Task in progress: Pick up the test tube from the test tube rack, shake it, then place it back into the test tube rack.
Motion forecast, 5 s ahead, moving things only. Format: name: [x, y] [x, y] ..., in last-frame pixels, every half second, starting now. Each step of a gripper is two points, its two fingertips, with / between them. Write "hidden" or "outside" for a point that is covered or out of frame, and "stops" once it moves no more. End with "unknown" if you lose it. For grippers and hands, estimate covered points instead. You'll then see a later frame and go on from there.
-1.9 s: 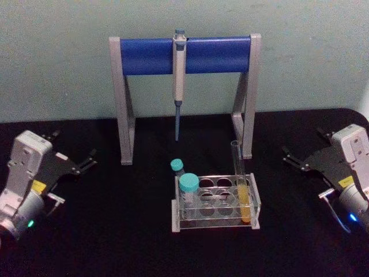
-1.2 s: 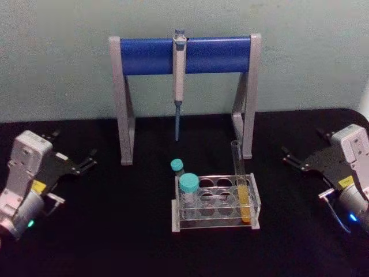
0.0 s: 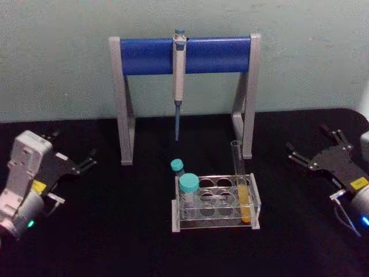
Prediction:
robot's right gripper: [290, 145]/[324, 127] [276, 159]/[307, 136] [248, 171]/[274, 146] [230, 165]/[255, 143] [225, 166]/[250, 144] [225, 164]/[250, 141] [225, 163]/[250, 140] [225, 163]/[250, 141] [228, 160]/[246, 143] [234, 155]/[242, 148] [235, 154]/[241, 149]

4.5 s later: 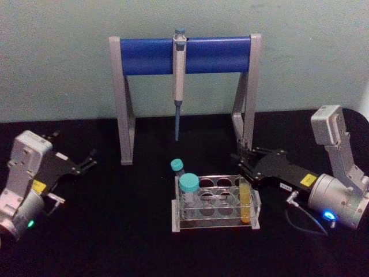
glass test tube with orange liquid: [244, 181] [244, 178] [245, 176] [247, 168] [250, 141] [249, 123] [243, 121] [237, 123] [234, 122] [233, 120] [235, 133]
robot's right gripper: [234, 155]/[242, 148] [235, 154]/[241, 149] [235, 155]/[241, 149] [239, 142]/[245, 137] [246, 113]/[252, 108] [245, 93]/[252, 88] [240, 94]/[248, 89] [234, 94]/[241, 89] [238, 105]/[245, 99] [230, 93]/[237, 88] [222, 108]/[228, 102]

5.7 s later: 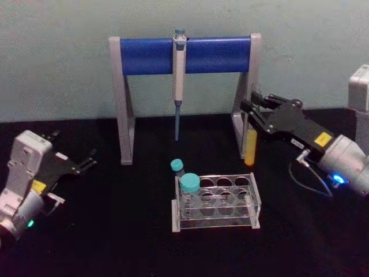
glass test tube with orange liquid: [253, 125] [235, 123] [234, 139] [247, 143] [241, 144] [235, 145] [235, 141] [239, 133] [238, 132] [242, 139] [248, 147]
robot's right gripper: [246, 99]/[253, 93] [229, 94]/[235, 88] [227, 120]/[232, 113] [239, 112]/[246, 105] [235, 95]/[241, 89] [225, 108]/[231, 102] [239, 117]/[245, 111] [238, 104]/[244, 98] [233, 105]/[239, 99] [233, 107]/[239, 101] [243, 119]/[249, 112]

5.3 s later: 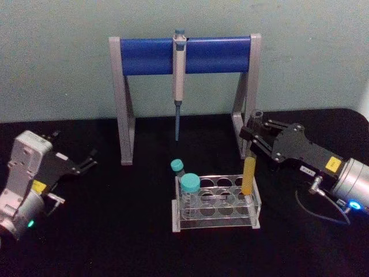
glass test tube with orange liquid: [252, 152] [252, 158] [252, 160] [250, 164] [247, 170] [246, 174] [245, 178] stops
robot's right gripper: [246, 127]/[251, 121] [246, 133]/[252, 126] [246, 136]/[252, 129] [244, 137]/[250, 131] [240, 146]/[245, 140] [239, 151]/[244, 145] [236, 154]/[242, 148] [236, 155]/[241, 150] [236, 155]/[241, 150] [236, 155]/[241, 150] [229, 161]/[245, 144]

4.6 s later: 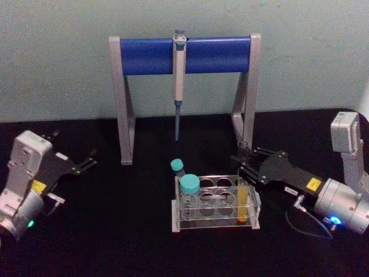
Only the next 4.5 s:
robot's right gripper: [235, 156]/[242, 148] [229, 162]/[246, 143] [227, 165]/[249, 141] [229, 159]/[251, 136] [256, 112]/[287, 91] [286, 121]/[321, 112] [283, 143]/[316, 136] stops

